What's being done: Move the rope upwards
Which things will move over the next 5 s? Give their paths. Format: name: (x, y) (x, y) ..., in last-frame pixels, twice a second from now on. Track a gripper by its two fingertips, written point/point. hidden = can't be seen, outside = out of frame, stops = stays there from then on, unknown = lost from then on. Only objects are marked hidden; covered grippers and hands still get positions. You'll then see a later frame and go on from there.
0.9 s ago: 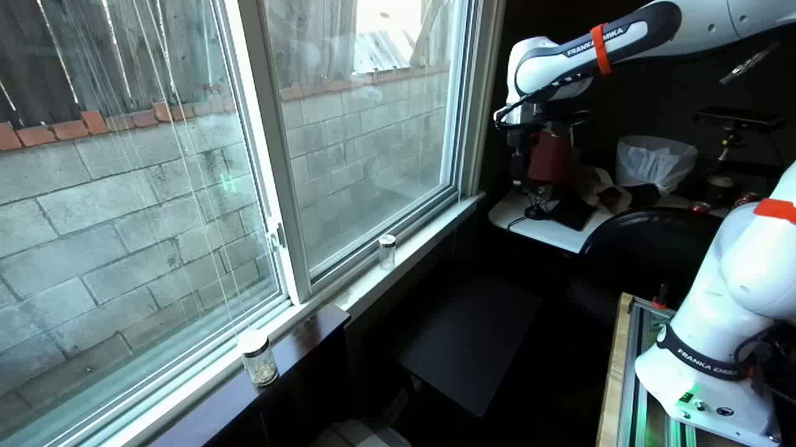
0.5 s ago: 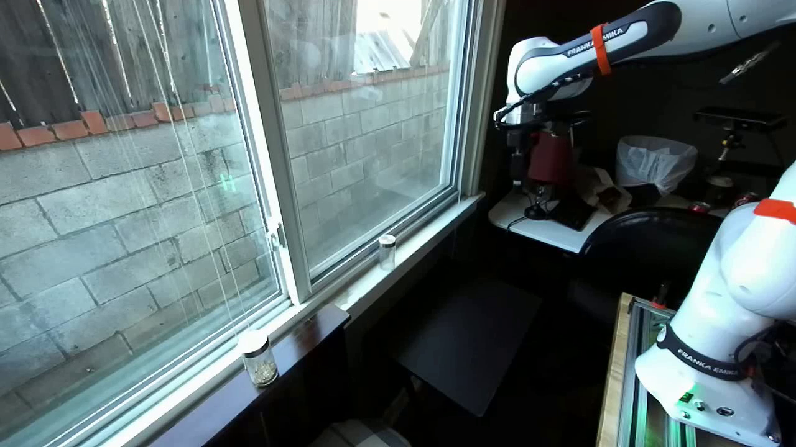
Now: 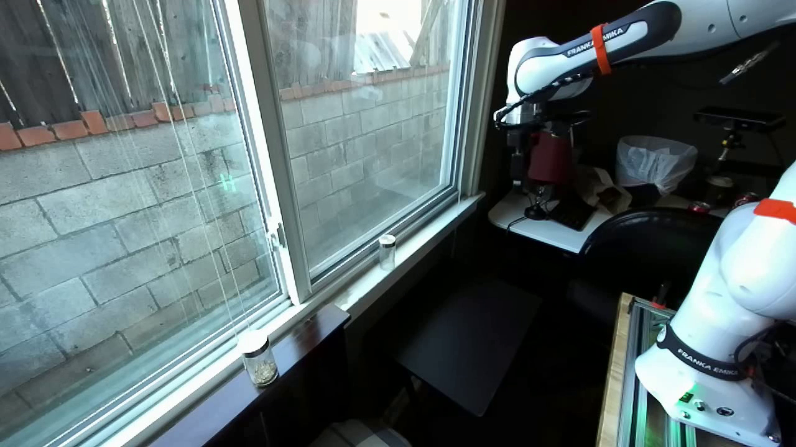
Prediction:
gripper: (523, 184)/(518, 194) (497, 148)/(489, 160) (492, 90)/(480, 100) (486, 54)/(471, 62) (482, 51)/(467, 56) (483, 42)/(467, 46) (474, 42)/(465, 44) (467, 44)/(467, 44) (459, 51)/(459, 51) (452, 52)/(452, 52) (449, 78)/(449, 78)

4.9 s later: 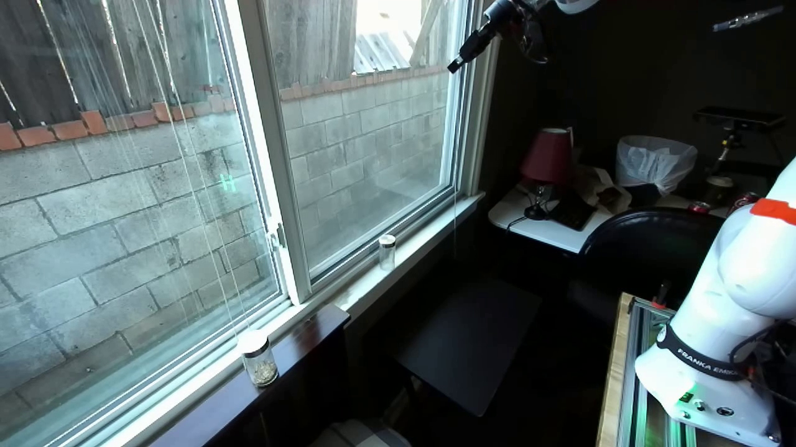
thin white blind cord: (455, 128) (449, 129) (446, 128) (454, 126) (462, 125) (472, 124) (480, 126) (481, 127) (475, 127) (466, 127) (465, 127)
gripper: (450, 73)/(450, 73) (436, 80)/(436, 80) (432, 40)/(432, 40) outside outside outside outside outside (522, 16)/(503, 21) (523, 65)/(511, 69) (528, 92)/(524, 94)

